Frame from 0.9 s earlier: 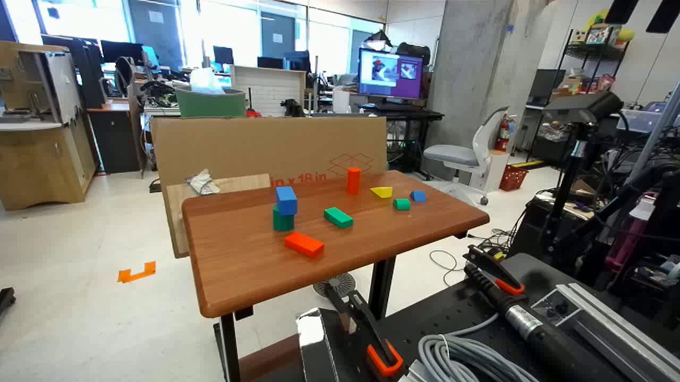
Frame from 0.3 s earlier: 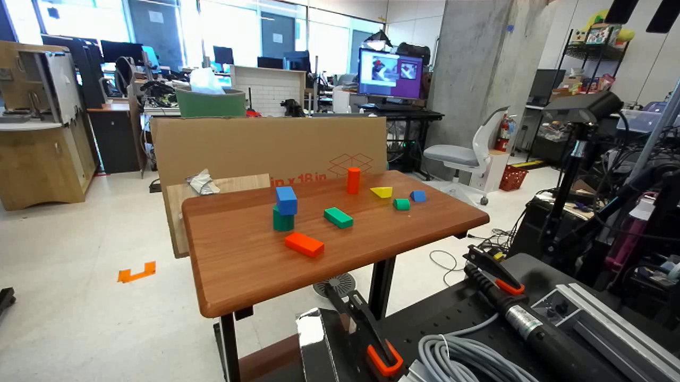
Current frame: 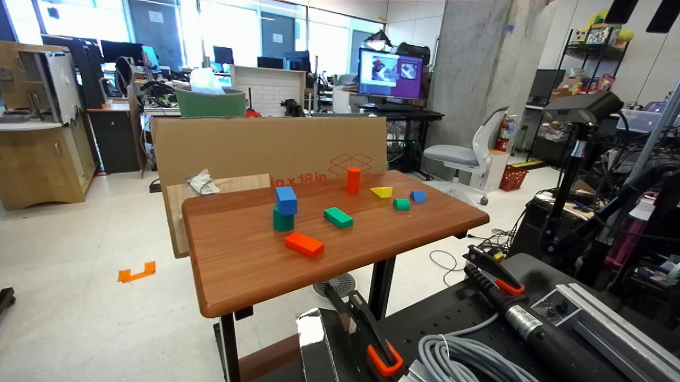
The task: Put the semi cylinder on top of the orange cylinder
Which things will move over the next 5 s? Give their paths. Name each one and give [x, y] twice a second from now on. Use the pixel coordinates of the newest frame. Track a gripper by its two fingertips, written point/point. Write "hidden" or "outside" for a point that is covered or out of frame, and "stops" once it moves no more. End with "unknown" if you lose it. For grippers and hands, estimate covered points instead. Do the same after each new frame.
gripper: [658, 32]/[619, 25] [658, 32]/[619, 25] [624, 37]/[589, 32] [507, 65]/[476, 66] [445, 113]/[411, 114] [427, 152]/[391, 156] [426, 170]/[390, 173] [424, 183]/[390, 187] [418, 194]/[385, 199] [415, 203]/[385, 211] [408, 203]/[394, 207]

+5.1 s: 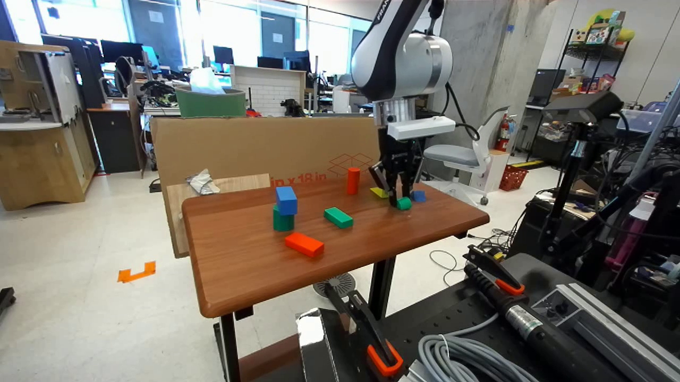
green semi-cylinder block: [403, 204] [395, 183] [387, 163] [374, 147] [363, 152] [358, 159] [361, 159] [357, 162] stops
gripper: [406, 201]/[395, 205] [403, 194]/[391, 196] [391, 164]/[380, 166] [378, 148]/[367, 149] [368, 152]/[356, 153] [362, 159]/[351, 161] [366, 159]/[355, 161] [362, 162]/[351, 164] [359, 160]/[348, 162] [361, 161]/[347, 164] [366, 159]/[341, 164]

